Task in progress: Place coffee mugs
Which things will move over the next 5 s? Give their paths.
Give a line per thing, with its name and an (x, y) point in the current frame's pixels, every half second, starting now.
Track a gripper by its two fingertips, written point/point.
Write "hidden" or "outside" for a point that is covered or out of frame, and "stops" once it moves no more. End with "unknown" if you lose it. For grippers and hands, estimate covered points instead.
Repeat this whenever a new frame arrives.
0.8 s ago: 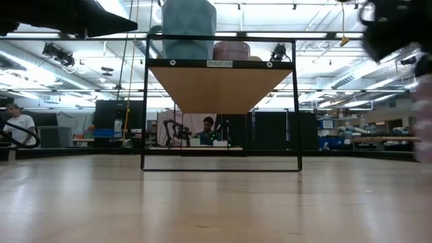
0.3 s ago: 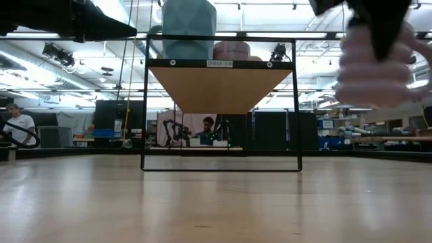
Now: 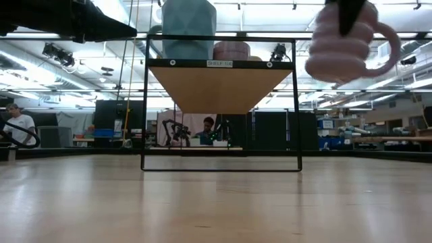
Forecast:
pink ribbed mug: (347, 43) (289, 34) (254, 35) (253, 37) (250, 38) (246, 39) stops
robot's left gripper: (138, 32)/(137, 32) (138, 32)/(137, 32) (138, 32)/(137, 32) (138, 33)/(137, 32) (137, 33)/(137, 33) (137, 33)/(137, 33) (134, 17)/(129, 14) (128, 13)/(123, 8) (132, 32)/(129, 26) (130, 60)/(127, 54) (131, 58)/(128, 53)
robot's right gripper: (344, 35)/(343, 38) (287, 14)/(286, 17) (254, 29)/(254, 31) (253, 34)/(253, 37) (251, 34)/(249, 41) (243, 9)/(242, 22) outside outside (285, 2)/(278, 13) (302, 36)/(296, 43) (318, 51)/(312, 59)

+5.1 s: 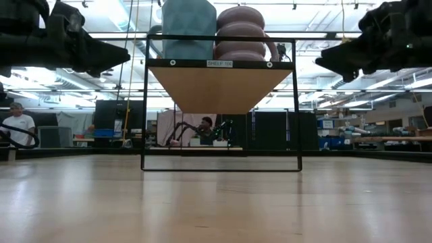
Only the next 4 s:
robot's right gripper: (320, 54)/(314, 61) (325, 61)/(321, 70) (323, 58)/(322, 66) stops

